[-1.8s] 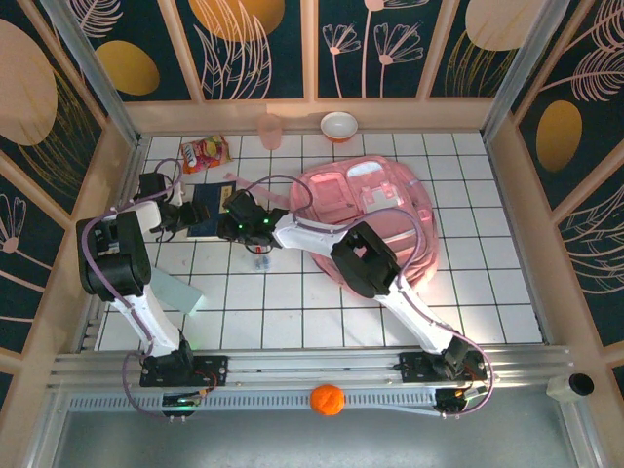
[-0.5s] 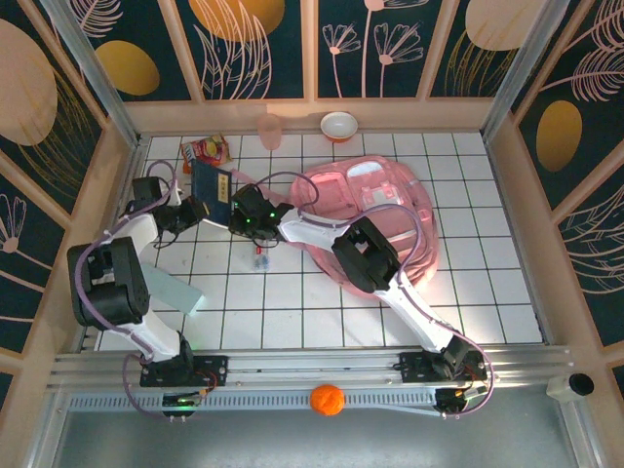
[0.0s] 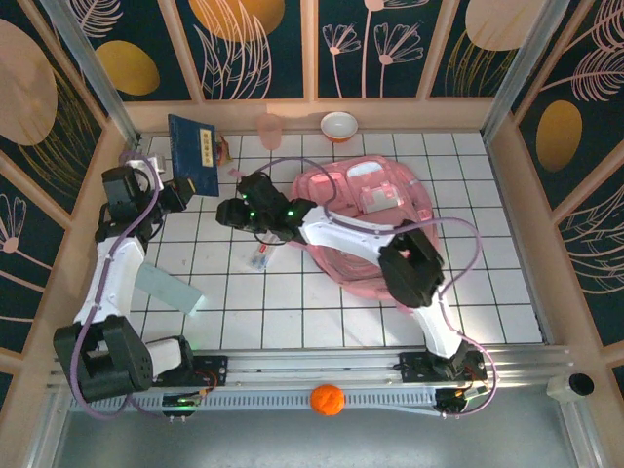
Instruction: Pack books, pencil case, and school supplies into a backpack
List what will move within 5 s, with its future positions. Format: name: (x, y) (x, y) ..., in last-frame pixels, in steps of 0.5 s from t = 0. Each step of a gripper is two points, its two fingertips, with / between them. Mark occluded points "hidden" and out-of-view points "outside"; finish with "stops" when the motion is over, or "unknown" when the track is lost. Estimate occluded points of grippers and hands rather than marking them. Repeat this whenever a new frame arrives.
dark blue book: (193, 156) (231, 151) (264, 154) (275, 154) (285, 154) (295, 154) (308, 176) (320, 198) (319, 220) (314, 242) (325, 234)
robot's left gripper: (188, 184)/(190, 183) (221, 185)/(222, 185) (246, 188)/(246, 189) (262, 194)/(262, 195) (263, 185)/(263, 187) (272, 187)/(272, 188) (278, 191)/(278, 193) (263, 183)/(276, 212) (285, 211)/(290, 245) (298, 235)/(298, 236) (302, 228)/(302, 230)
robot's right gripper: (220, 214)/(235, 216) (254, 197)/(271, 192) (284, 188)/(296, 177) (289, 191)/(295, 179) (302, 193)/(316, 179) (305, 195)/(310, 183) (308, 187)/(309, 185) (335, 209)/(337, 207) (335, 246)/(335, 244) (339, 242)/(342, 232) (358, 249)/(372, 225)

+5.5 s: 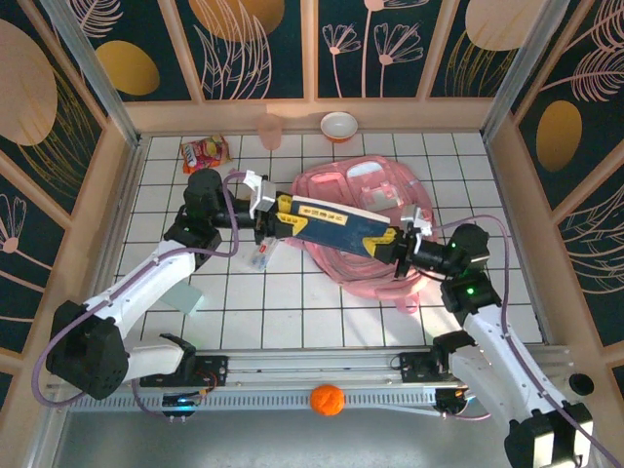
dark blue book: (336, 226) (444, 175) (459, 196) (461, 201) (470, 226) (460, 239) (420, 231) (383, 215) (367, 205) (363, 209) (361, 209)
pink backpack: (365, 227) (365, 227) (365, 227) (363, 221) (362, 220) (363, 219) (365, 217) (366, 214) (368, 213) (367, 215) (356, 216)
robot's left gripper: (307, 211)/(307, 221) (340, 193)/(351, 224) (377, 234)/(383, 266) (375, 245)/(375, 246) (370, 219)/(370, 220) (367, 189)/(367, 189) (366, 183)/(366, 183) (363, 173)/(364, 173) (366, 166)/(366, 166) (364, 166)/(364, 166) (351, 179)/(351, 179)
robot's right gripper: (366, 238)/(366, 237) (450, 196)/(451, 196) (463, 210)/(464, 211) (464, 213)/(466, 215) (479, 230)/(480, 232) (462, 254)/(463, 256) (427, 238)/(427, 240) (386, 224)/(386, 226) (372, 209)/(373, 213) (376, 214)/(382, 231) (404, 219)/(413, 236)

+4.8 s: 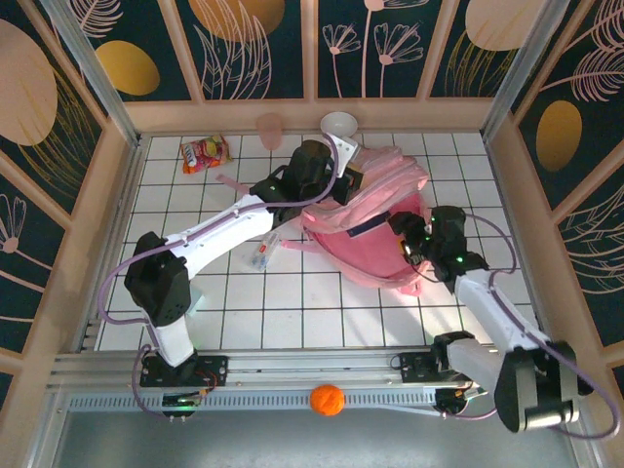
pink backpack: (365, 216) (342, 216) (340, 217) (337, 217) (335, 217) (336, 217) (336, 204) (336, 196) stops
robot's left gripper: (360, 172)/(360, 173) (345, 203)/(346, 203) (308, 199)/(327, 217) (254, 202)/(278, 205) (254, 204)/(278, 205) (254, 207)/(277, 208) (259, 218)/(277, 222) (268, 220)/(283, 226) (280, 219)/(295, 222) (292, 217)/(293, 217) (300, 222)/(300, 222)
robot's right gripper: (389, 221)/(397, 238) (414, 214)/(427, 229) (372, 221)/(392, 219) (338, 276)/(348, 254) (335, 284)/(341, 259) (341, 271)/(343, 264) (346, 218)/(346, 217) (353, 212)/(353, 211) stops

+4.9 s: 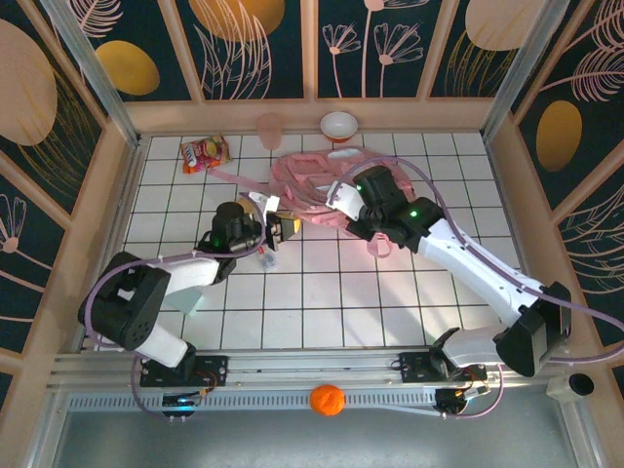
pink backpack: (340, 193) (330, 193) (330, 197) (330, 202) (330, 206) (335, 211) (343, 211) stops
small tan box: (251, 207) (245, 209) hidden hidden hidden (239, 213) stops
robot's left gripper: (300, 221)/(300, 221) (307, 227)/(307, 228) (328, 231)/(329, 233) (304, 205)/(318, 240) (317, 214)/(322, 243) (326, 233)/(326, 234) (331, 233)/(331, 233) stops
robot's right gripper: (351, 210)/(352, 209) (342, 213)/(342, 212) (336, 218)/(337, 217) (348, 228)/(348, 227) (348, 238)/(348, 237) (355, 219)/(368, 207) (335, 244)/(342, 246) (335, 242)/(344, 246) (339, 238)/(345, 241) (341, 238)/(346, 240) (344, 239)/(345, 239)

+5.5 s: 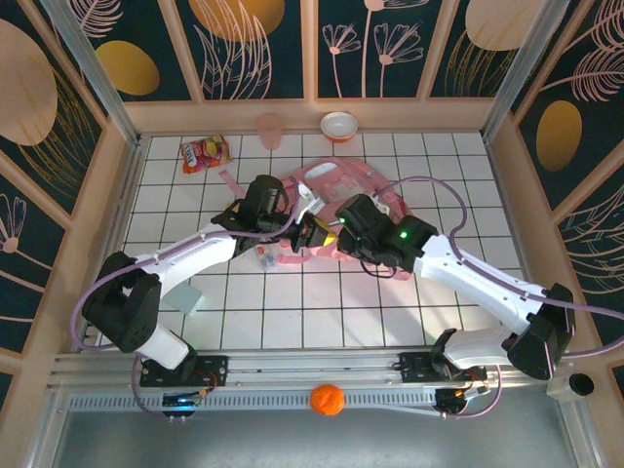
pink backpack: (341, 211) (337, 211) (333, 211) (330, 211) (328, 212) (326, 214) (323, 217) stops
robot's left gripper: (333, 234)/(334, 234) (332, 234)/(332, 234) (327, 235)/(327, 236) (325, 236)/(325, 236) (323, 236)/(323, 236) (313, 247)/(314, 251) (326, 243)/(325, 269) (324, 263)/(324, 263) (316, 257)/(315, 268) (352, 255)/(357, 279) (346, 262)/(347, 263)
robot's right gripper: (344, 239)/(350, 241) (345, 238)/(345, 238) (362, 237)/(362, 237) (355, 242)/(360, 241) (360, 243)/(360, 243) (340, 275)/(340, 275) (331, 275)/(331, 275) (343, 265)/(343, 265) (363, 262)/(363, 262) (360, 263)/(360, 263) (364, 259)/(364, 259)

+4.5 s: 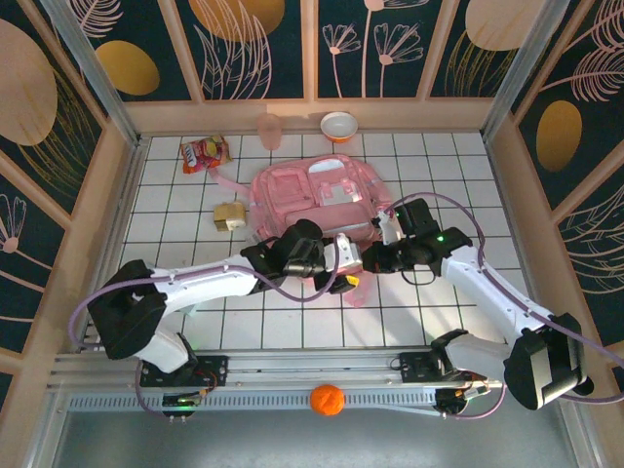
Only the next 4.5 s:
pink backpack: (321, 219) (320, 221) (309, 230) (309, 231) (310, 232) (310, 233) (310, 233) (310, 233) (310, 233) (310, 227)
robot's left gripper: (352, 255)/(358, 279) (347, 262)/(347, 264) (317, 267)/(318, 280) (330, 253)/(335, 284) (328, 263)/(331, 291) (326, 284)/(326, 284) (324, 284)/(325, 285) (325, 283)/(325, 284) (324, 282)/(325, 283) (323, 270)/(323, 271)
robot's right gripper: (360, 263)/(360, 263) (364, 260)/(364, 260) (350, 256)/(350, 256) (350, 259)/(356, 259) (350, 263)/(357, 264) (348, 269)/(355, 270) (345, 272)/(354, 279) (339, 273)/(346, 279) (346, 272)/(346, 273) (356, 256)/(356, 256)

